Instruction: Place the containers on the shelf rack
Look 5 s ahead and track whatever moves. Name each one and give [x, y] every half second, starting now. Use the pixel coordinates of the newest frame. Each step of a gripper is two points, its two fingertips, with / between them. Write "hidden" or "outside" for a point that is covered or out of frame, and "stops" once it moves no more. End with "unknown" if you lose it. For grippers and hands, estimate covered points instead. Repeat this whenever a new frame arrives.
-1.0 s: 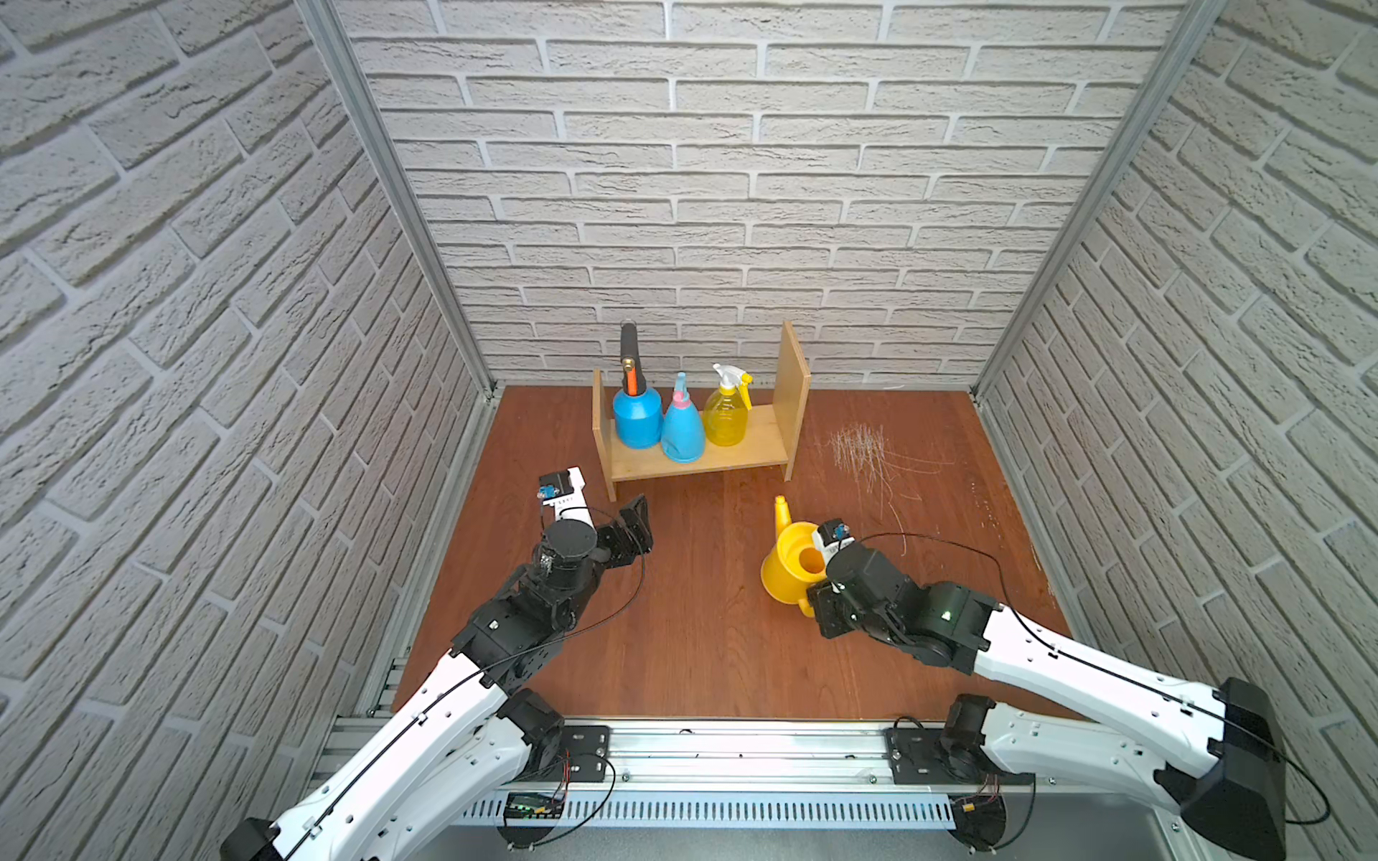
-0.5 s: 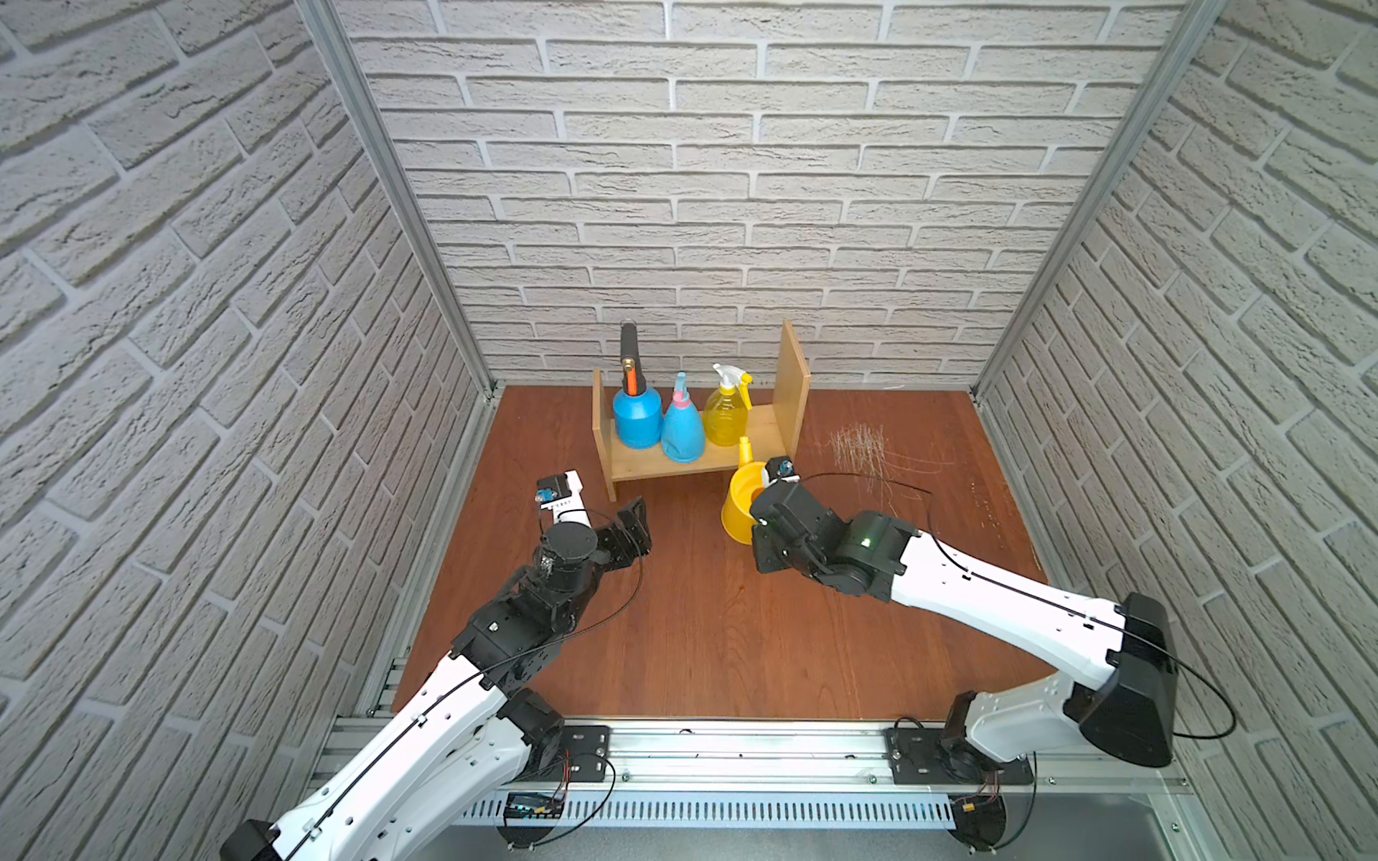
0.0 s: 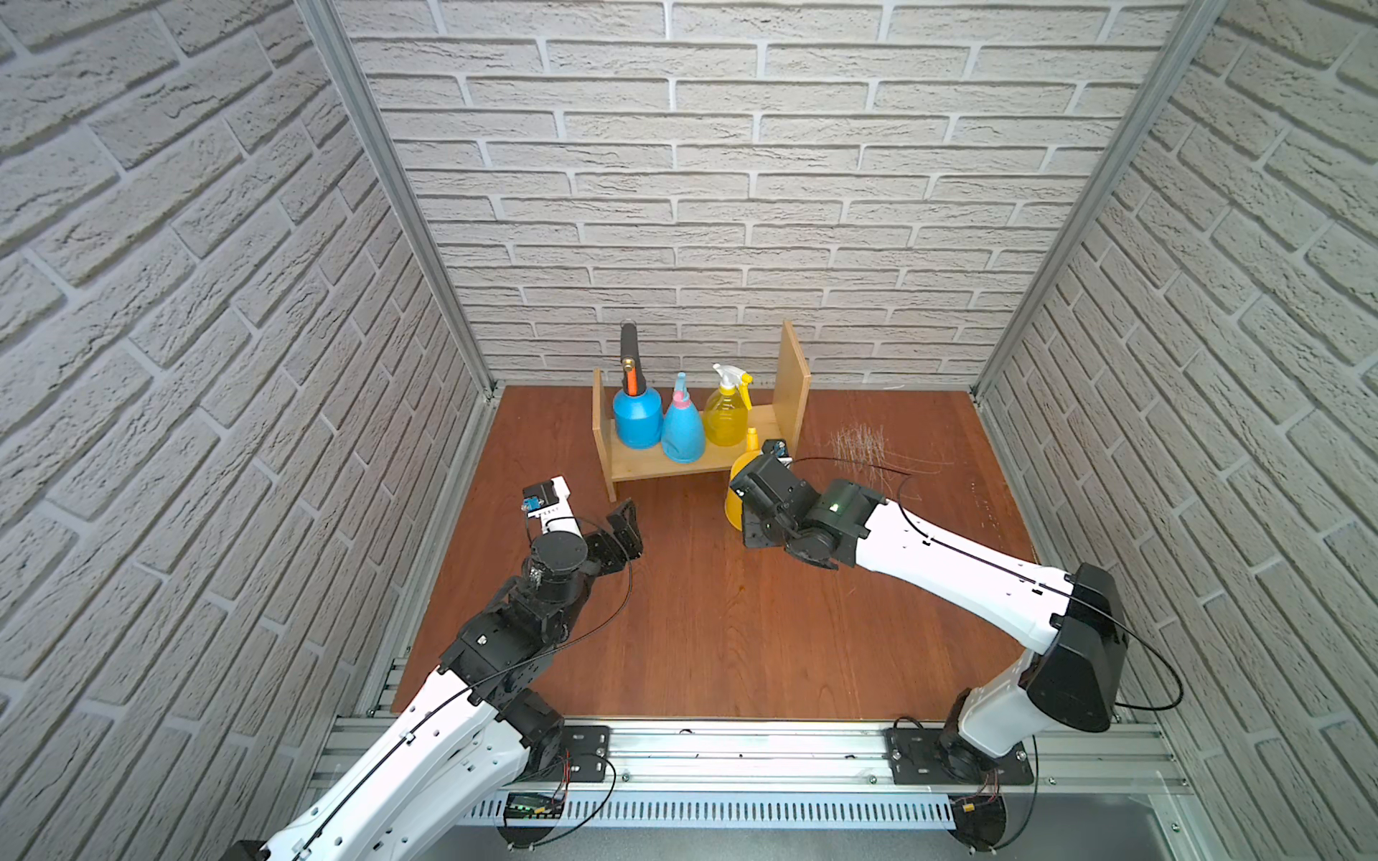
yellow watering can: [751, 489] [751, 463] [751, 443] [751, 437] [751, 434] stops
robot's right gripper: [756, 514]/[767, 514] [754, 486]/[765, 486] [745, 466]/[756, 467] [749, 457]/[759, 458] [750, 460]/[760, 461] [745, 452]/[755, 454] [742, 444]/[752, 446] [736, 443]/[756, 447] [728, 458]/[766, 464] [747, 491]/[793, 491] [860, 519]/[917, 517]

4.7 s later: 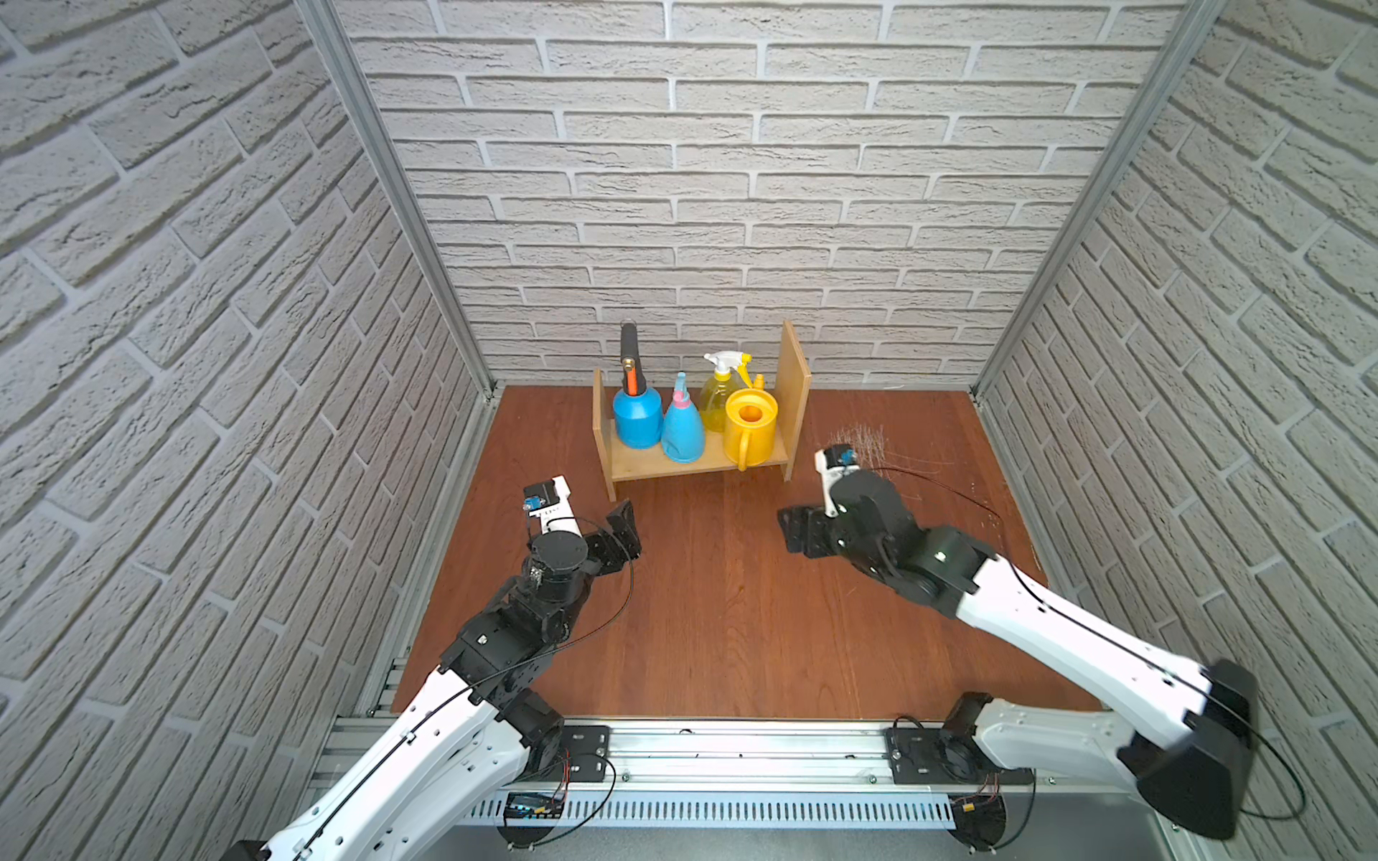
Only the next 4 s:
robot's left gripper: [576, 520]/[629, 505] [597, 533]/[647, 520] [587, 537]/[640, 528] [541, 515]/[599, 514] [532, 526]/[581, 519] [534, 504]/[583, 499] [541, 513]/[591, 510] stops
robot's right gripper: [779, 511]/[823, 506] [894, 527]/[951, 535] [898, 495]/[948, 507] stops

